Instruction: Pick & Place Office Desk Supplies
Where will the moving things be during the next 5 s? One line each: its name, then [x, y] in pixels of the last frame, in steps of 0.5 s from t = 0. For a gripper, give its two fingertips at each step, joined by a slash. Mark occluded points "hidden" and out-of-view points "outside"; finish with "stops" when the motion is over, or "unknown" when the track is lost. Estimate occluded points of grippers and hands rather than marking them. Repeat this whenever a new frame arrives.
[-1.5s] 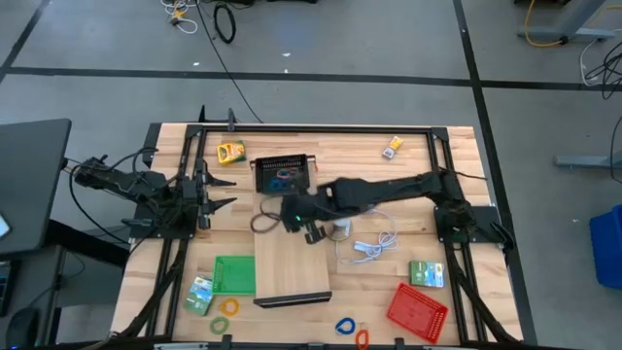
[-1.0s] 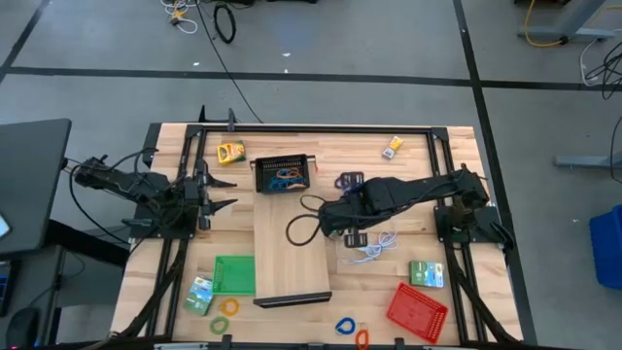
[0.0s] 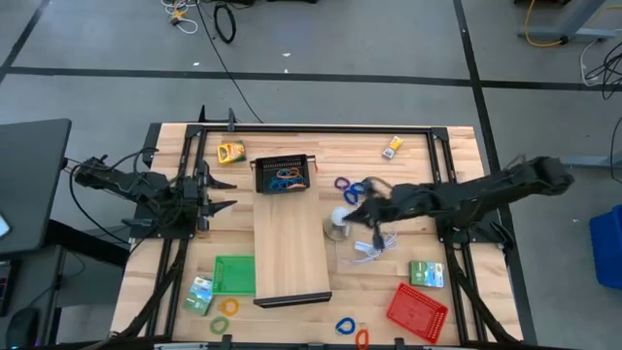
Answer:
blue coiled cable: [358, 189] [358, 189] [358, 189] [358, 189] [360, 184] [359, 171] [341, 181] [309, 212] [292, 226] stops
robot's left gripper: [237, 188]/[237, 201] [242, 188]/[244, 200] [242, 177]/[246, 189] [243, 175]/[246, 187] [243, 175]/[246, 187] [244, 175]/[247, 187] [249, 183]/[249, 197] [261, 199]/[257, 213] [270, 214]/[263, 228] [290, 220]/[284, 235] [296, 225]/[291, 236]
robot's right gripper: [342, 219]/[342, 219] [363, 194]/[364, 187] [364, 185]/[367, 177] [361, 190]/[363, 182] [364, 185]/[364, 184] [369, 166]/[369, 165] [339, 176]/[339, 175] [303, 212]/[303, 212] [289, 224]/[289, 224] stops

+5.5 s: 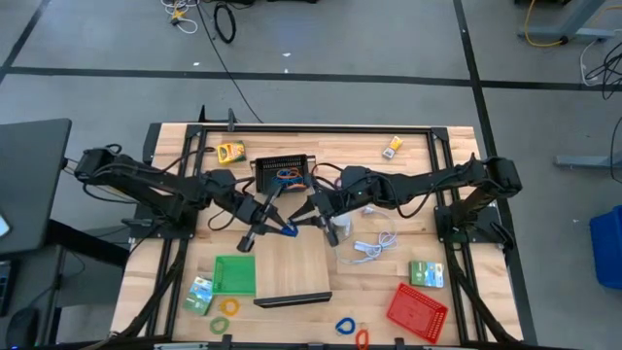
blue coiled cable: [289, 230] [266, 243] [243, 254] [229, 265] [229, 276] [234, 279] [238, 282] [241, 282] stops
robot's left gripper: [291, 234]/[290, 236] [274, 242]/[273, 244] [244, 255]/[243, 256] [227, 267]/[226, 268] [233, 274]/[231, 280] [232, 277]/[224, 294] [229, 303]/[220, 319] [231, 310]/[223, 326] [232, 306]/[226, 320] [230, 311]/[230, 312] [228, 304]/[228, 304]
robot's right gripper: [289, 222]/[288, 217] [292, 216]/[290, 202] [300, 216]/[299, 203] [311, 222]/[310, 208] [315, 232]/[315, 218] [318, 234]/[318, 220] stops

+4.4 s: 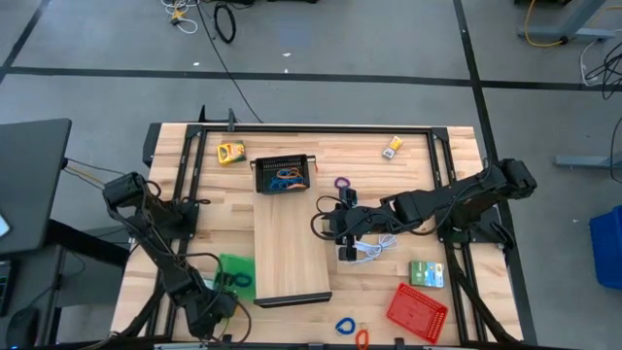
green coiled cable: [220, 326] hidden hidden hidden hidden hidden hidden hidden hidden hidden [227, 289]
robot's left gripper: [231, 309]/[229, 314] [228, 304]/[228, 304] [227, 307]/[227, 308] [228, 306]/[227, 308] [224, 317]/[221, 322] [226, 314]/[219, 330] [225, 315]/[219, 330] [225, 315]/[224, 321] [220, 329]/[219, 330] [218, 316]/[218, 317] [224, 283]/[223, 284]

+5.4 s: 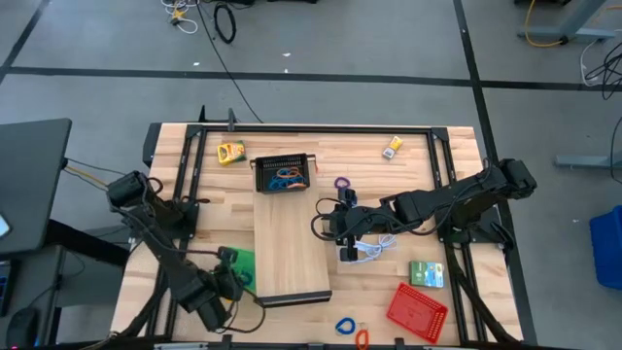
yellow coiled cable: hidden hidden hidden hidden [230, 297] hidden hidden [232, 297] [234, 279] [237, 270] [240, 265]
robot's left gripper: [233, 277]/[233, 278] [238, 269]/[233, 283] [233, 290]/[227, 307] [235, 297]/[229, 313] [233, 296]/[228, 311] [230, 297]/[227, 311] [230, 307]/[230, 308] [234, 306]/[234, 306] [237, 277]/[237, 278] [238, 273]/[237, 277] [250, 284]/[246, 301]

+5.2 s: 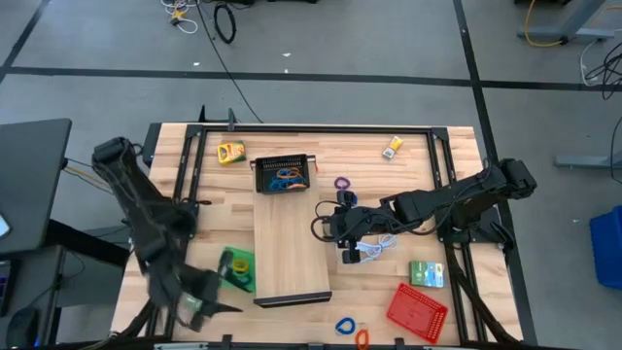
robot's left gripper: [250, 292]/[242, 310] [248, 257]/[240, 275] [255, 226]/[251, 242] [259, 216]/[257, 232] stops
robot's right gripper: [323, 237]/[322, 224] [315, 253]/[311, 239] [345, 243]/[341, 229] [356, 275]/[354, 262] [355, 309]/[353, 295] [363, 334]/[364, 321] [363, 326]/[365, 314] [363, 326]/[365, 317] [371, 335]/[373, 325] [368, 327]/[372, 318] [366, 324]/[369, 315]

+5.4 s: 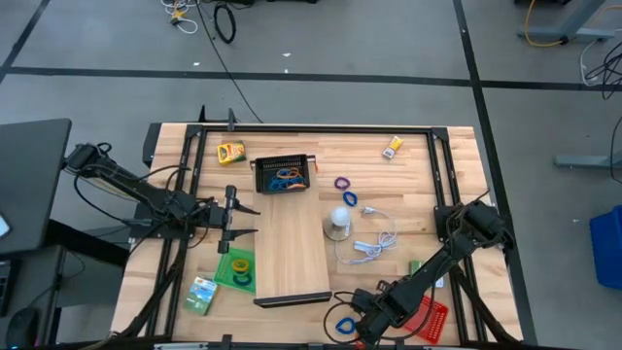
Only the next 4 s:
red coiled cable: [363, 339] [365, 316] [367, 296] [365, 296] hidden hidden hidden hidden hidden
robot's right gripper: [368, 323]/[371, 315] [373, 303]/[373, 303] [376, 278]/[376, 278] [370, 278]/[370, 278] [376, 283]/[377, 280] [366, 302]/[367, 284] [371, 306]/[370, 289] [369, 299]/[368, 290] [366, 301]/[366, 300]

